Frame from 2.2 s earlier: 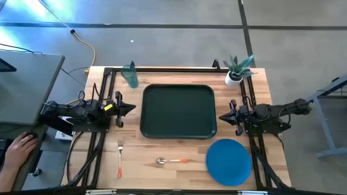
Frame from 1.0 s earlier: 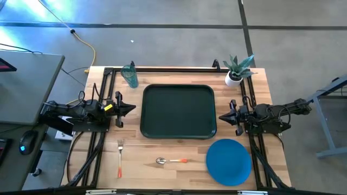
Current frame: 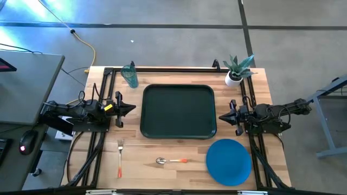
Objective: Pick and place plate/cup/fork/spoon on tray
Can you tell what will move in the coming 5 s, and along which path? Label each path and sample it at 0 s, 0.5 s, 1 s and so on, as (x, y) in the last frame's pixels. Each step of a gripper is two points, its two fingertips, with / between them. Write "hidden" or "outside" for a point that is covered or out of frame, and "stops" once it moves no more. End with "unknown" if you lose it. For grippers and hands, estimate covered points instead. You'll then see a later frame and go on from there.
robot's left gripper: (136, 106)/(136, 106) (135, 106)/(135, 106) (128, 98)/(128, 98) (131, 96)/(131, 96) (136, 102)/(137, 104) (144, 103)/(145, 108) (154, 97)/(156, 101) (170, 90)/(171, 93) (175, 90)/(177, 93) (169, 92)/(170, 96) (174, 98)/(174, 102)
robot's right gripper: (219, 118)/(219, 118) (219, 118)/(219, 118) (220, 114)/(220, 114) (225, 96)/(225, 96) (218, 97)/(219, 94) (214, 97)/(217, 95) (211, 83)/(216, 80) (211, 74)/(216, 71) (201, 85)/(205, 81) (218, 118)/(220, 113) (226, 136)/(228, 131)

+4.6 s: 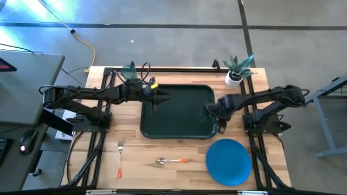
robot's left gripper: (170, 94)/(170, 98) (176, 99)/(176, 103) (197, 119)/(197, 123) (206, 140)/(207, 144) (211, 152)/(212, 155) (208, 150)/(209, 153) (207, 150)/(209, 153) (207, 150)/(209, 153) (206, 153)/(208, 155) (204, 157)/(206, 159) (206, 155)/(207, 159)
robot's right gripper: (221, 126)/(223, 121) (229, 137)/(231, 132) (228, 141)/(232, 137) (221, 133)/(226, 130) (228, 138)/(232, 134) (226, 133)/(229, 129) (227, 134)/(230, 129) (226, 133)/(229, 129) (226, 134)/(229, 129) (227, 135)/(230, 131) (238, 144)/(240, 139)

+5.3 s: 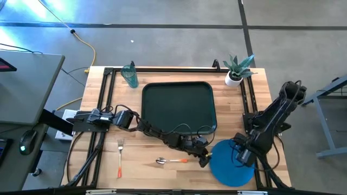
blue plate: (232, 163) (232, 165) (223, 161) (221, 157) (220, 152) (205, 128) (192, 108) (184, 102) (180, 103) (180, 106) (183, 107)
robot's left gripper: (207, 153)/(210, 158) (207, 152)/(210, 158) (207, 154)/(209, 159) (208, 157)/(208, 158) (206, 146)/(206, 146) (196, 125)/(196, 125) (177, 106)/(177, 107) (171, 106)/(171, 106) (164, 107)/(166, 110) (161, 103)/(165, 107) (164, 100)/(168, 105)
robot's right gripper: (242, 151)/(245, 146) (240, 159)/(243, 155) (229, 154)/(232, 149) (229, 153)/(232, 148) (228, 147)/(231, 141) (229, 141)/(232, 135) (226, 134)/(230, 129) (218, 132)/(222, 128) (217, 133)/(221, 128) (209, 131)/(214, 126) (200, 141)/(204, 136)

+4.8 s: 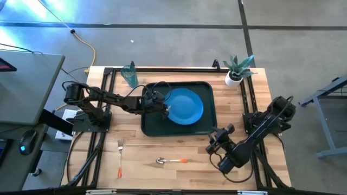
spoon with orange handle: (172, 161) (172, 161) (172, 161) (172, 161) (172, 161) (171, 162) (170, 163) (171, 157) (174, 141) (177, 132) (179, 123)
robot's left gripper: (163, 99)/(167, 104) (162, 102)/(166, 108) (155, 125)/(157, 132) (153, 131)/(156, 138) (154, 132)/(156, 139) (154, 132)/(157, 140) (154, 132)/(157, 140) (155, 134)/(157, 141) (155, 134)/(157, 142) (163, 121)/(166, 128) (170, 115)/(172, 121)
robot's right gripper: (206, 132)/(210, 128) (190, 148)/(192, 142) (176, 154)/(178, 148) (174, 161)/(174, 155) (171, 160)/(171, 155) (170, 162)/(170, 157) (171, 166)/(171, 160) (172, 159)/(172, 158) (174, 138)/(174, 138) (181, 125)/(181, 125) (181, 124)/(181, 124)

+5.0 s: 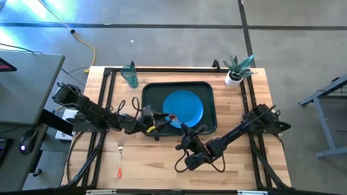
spoon with orange handle: (179, 123) (178, 123) (177, 123) (174, 122) (165, 121) (160, 115) (157, 110) (161, 108) (157, 109) stops
robot's left gripper: (170, 115)/(172, 121) (171, 116)/(171, 117) (172, 118)/(172, 120) (172, 121)/(172, 121) (162, 114)/(162, 115) (153, 101)/(153, 101) (157, 101)/(157, 101) (159, 94)/(160, 95) (159, 95)/(160, 98) (152, 97)/(155, 101) (154, 106)/(156, 110)
robot's right gripper: (181, 124)/(181, 124) (180, 123)/(180, 123) (179, 123)/(179, 123) (177, 126)/(177, 125) (171, 135)/(173, 131) (173, 139)/(175, 135) (186, 128)/(189, 125) (191, 126)/(194, 123) (192, 127)/(194, 124) stops

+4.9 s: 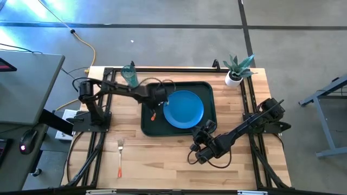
robot's left gripper: (152, 104)/(155, 108) (153, 111)/(155, 115) (151, 114)/(152, 116) (155, 115)/(156, 118) (158, 114)/(159, 117) (158, 113)/(159, 116) (144, 121)/(146, 124) (127, 135)/(128, 138) (126, 133)/(128, 139) (121, 131)/(124, 137) (117, 135)/(121, 141)
robot's right gripper: (192, 130)/(194, 127) (192, 130)/(194, 127) (192, 131)/(194, 128) (191, 131)/(194, 128) (190, 133)/(193, 129) (187, 139)/(189, 135) (186, 140)/(188, 136) (182, 140)/(185, 136) (182, 140)/(184, 136) (180, 137)/(182, 133) (179, 142)/(180, 138)

